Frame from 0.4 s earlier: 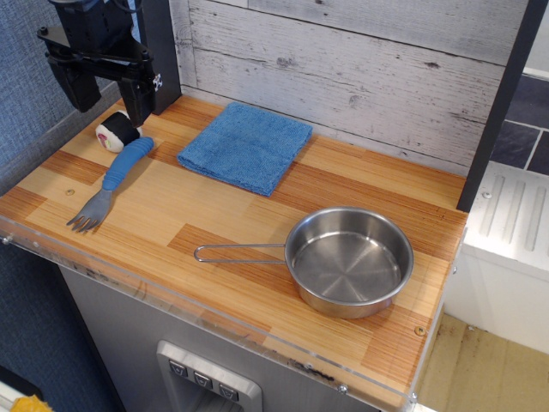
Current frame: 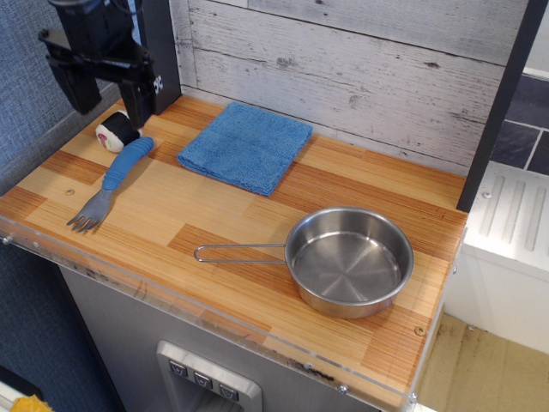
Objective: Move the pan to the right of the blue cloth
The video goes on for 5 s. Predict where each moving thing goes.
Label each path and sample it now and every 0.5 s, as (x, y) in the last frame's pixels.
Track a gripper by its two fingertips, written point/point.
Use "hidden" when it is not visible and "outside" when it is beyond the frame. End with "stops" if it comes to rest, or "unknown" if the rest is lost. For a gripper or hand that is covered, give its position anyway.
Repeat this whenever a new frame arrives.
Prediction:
silver pan with wire handle: (345, 262) (345, 262) (345, 262) (345, 262) (345, 262) (343, 259) (341, 257) (338, 255) (355, 213) (362, 182) (360, 184)
black robot gripper: (90, 107)/(142, 124) (154, 131)/(200, 155) (217, 154)/(259, 186) (262, 181)/(300, 216) (294, 209)/(329, 246) (296, 215)/(322, 242) (297, 220)/(316, 238) (298, 226)/(309, 233) (314, 192)/(323, 198) (321, 164)/(330, 170) (320, 168)/(330, 174)

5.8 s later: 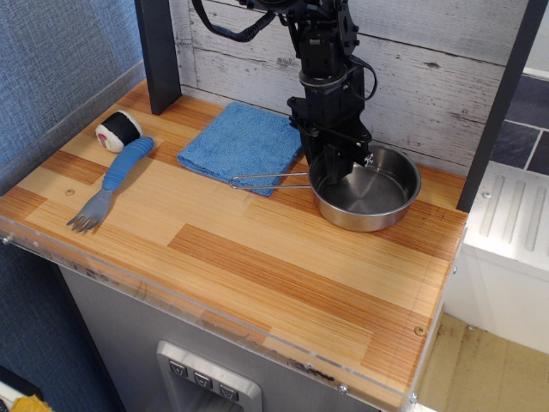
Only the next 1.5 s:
black robot gripper: (318, 168)/(338, 179) (317, 164)/(353, 186) (308, 149)/(350, 177) (305, 118)/(350, 148)

